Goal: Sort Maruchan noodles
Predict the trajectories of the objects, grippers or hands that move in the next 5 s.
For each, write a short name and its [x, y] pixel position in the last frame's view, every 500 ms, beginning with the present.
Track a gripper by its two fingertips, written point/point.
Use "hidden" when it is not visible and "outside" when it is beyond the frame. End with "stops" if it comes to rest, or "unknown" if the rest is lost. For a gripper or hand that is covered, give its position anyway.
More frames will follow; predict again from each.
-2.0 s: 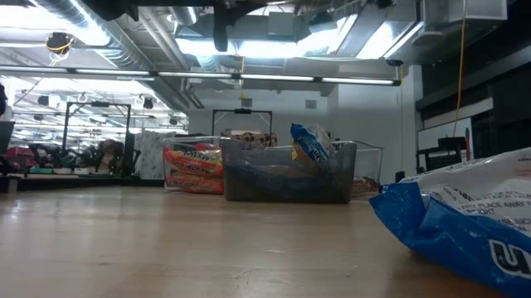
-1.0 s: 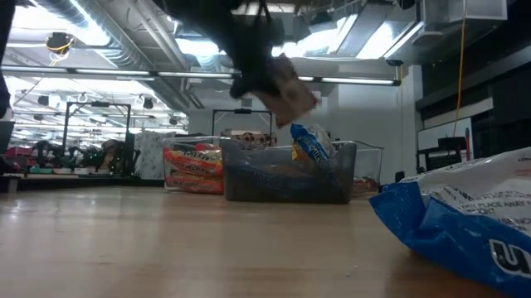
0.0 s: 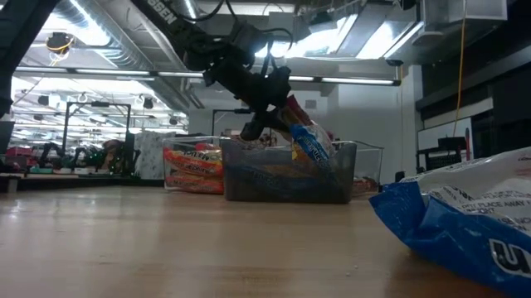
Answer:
red noodle packet: [296, 125] [299, 131] [298, 134] [294, 140] [291, 147] [289, 152] [289, 155] [289, 155] stops
robot's left gripper: [298, 118]/[293, 130] [305, 121]/[300, 132] [303, 127]/[298, 138] [304, 127]/[296, 142] [293, 115]/[286, 132] [302, 102]/[301, 111] [293, 133]/[292, 145] [286, 125]/[287, 132] [288, 137]/[289, 146] [284, 139]/[285, 148] [296, 120]/[297, 126]

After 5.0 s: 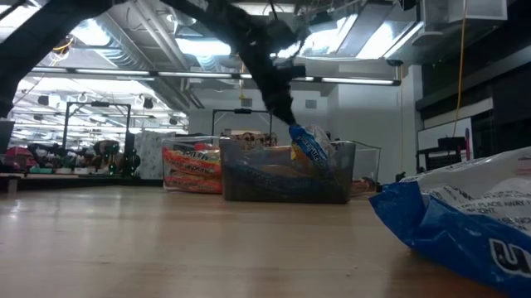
red noodle packet: hidden hidden hidden hidden hidden hidden hidden [434, 75] [370, 2] [359, 1] [346, 2]
robot's left gripper: [296, 120]/[297, 126] [296, 150]/[297, 157] [286, 59]/[295, 60] outside outside outside outside outside outside outside outside
robot's right gripper: outside outside outside [498, 53]/[509, 75] outside outside outside [422, 69]/[423, 71] outside outside outside

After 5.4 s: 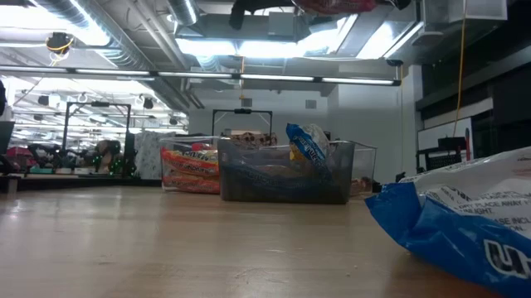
red noodle packet: [334, 3] [329, 26] [323, 49] [317, 71] [325, 91] [334, 110] [342, 129] [342, 135] [342, 140] [341, 146] [341, 156]
robot's left gripper: [301, 1]/outside outside [289, 11]/[294, 7] [308, 56]/[311, 58] [331, 102]/[332, 106] [332, 114]/[332, 119] [336, 117]/[336, 123] [334, 118]/[334, 126] [331, 117]/[330, 125] [327, 115]/[326, 124] [323, 57]/[328, 60]
robot's right gripper: outside outside outside outside/[387, 3] outside/[394, 10] outside/[397, 14] outside/[399, 14] outside/[401, 16] outside/[400, 17] [391, 1]/[398, 19] [378, 21]/[387, 36]

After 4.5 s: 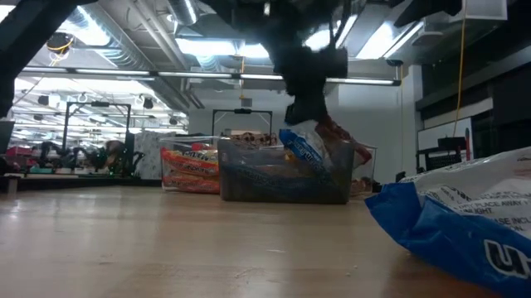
red noodle packet: [341, 146] [341, 156] [341, 156] [341, 156] [341, 157] [343, 164] stops
robot's left gripper: [327, 115]/[326, 124] [323, 57]/[328, 60] outside outside outside outside outside outside outside outside outside
robot's right gripper: [391, 1]/[398, 19] [378, 21]/[387, 36] [330, 94]/[341, 105] [329, 133]/[341, 140] [327, 122]/[339, 127] [331, 152]/[342, 152] [356, 75]/[364, 83] [445, 62]/[454, 80] outside outside outside

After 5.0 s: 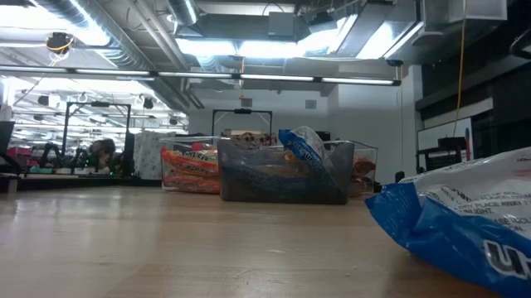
blue noodle packet: hidden hidden hidden hidden [378, 32] [354, 33] [333, 35] [314, 51] [261, 86] [265, 134] [275, 135]
blue noodle packet: [309, 157] [309, 157] [309, 157] [309, 157] [309, 157] [309, 157] [309, 157] [309, 157] [309, 157] [308, 158] [323, 157]
robot's left gripper: outside outside outside outside [301, 35]/outside [309, 55]/[326, 12] [313, 43]/[323, 20] [301, 40]/[305, 33] [250, 73]/[252, 76] [250, 119]/[246, 124] [278, 123]/[276, 129]
robot's right gripper: outside outside outside [433, 38]/[434, 39] [370, 24]/[370, 25] [347, 12]/[348, 14] [340, 3]/[342, 7] outside outside outside/[380, 0] outside

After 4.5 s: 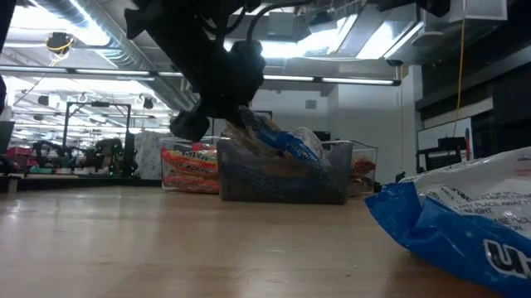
blue noodle packet: [265, 134] [275, 135] [284, 136] [286, 138] [282, 140] [282, 140] [309, 152] [307, 152] stops
blue noodle packet: [308, 158] [323, 157] [338, 156] [344, 156] [344, 156] [344, 156] [358, 156] stops
blue noodle packet: [274, 180] [283, 181] [292, 182] [296, 182] [296, 182] [296, 182] [309, 184] stops
gray translucent bin: [284, 172] [294, 173] [305, 174] [309, 174] [309, 174] [309, 174] [322, 174] stops
robot's left gripper: [250, 119]/[246, 124] [278, 123]/[276, 129] [283, 124]/[279, 134] [284, 122]/[279, 130] [288, 83]/[287, 84] [223, 28]/[222, 26] [222, 27]/[222, 26] [223, 26]/[224, 25] [221, 25]/[223, 23] [217, 20]/[221, 17] [216, 18]/[220, 15]
robot's right gripper: outside/[380, 0] outside outside/[381, 18] outside/[376, 39] [336, 27]/[349, 59] [287, 98]/[293, 104] [325, 142]/[327, 143] [284, 99]/[286, 101] [282, 137]/[284, 138] [274, 92]/[275, 94] [275, 129]/[276, 130]

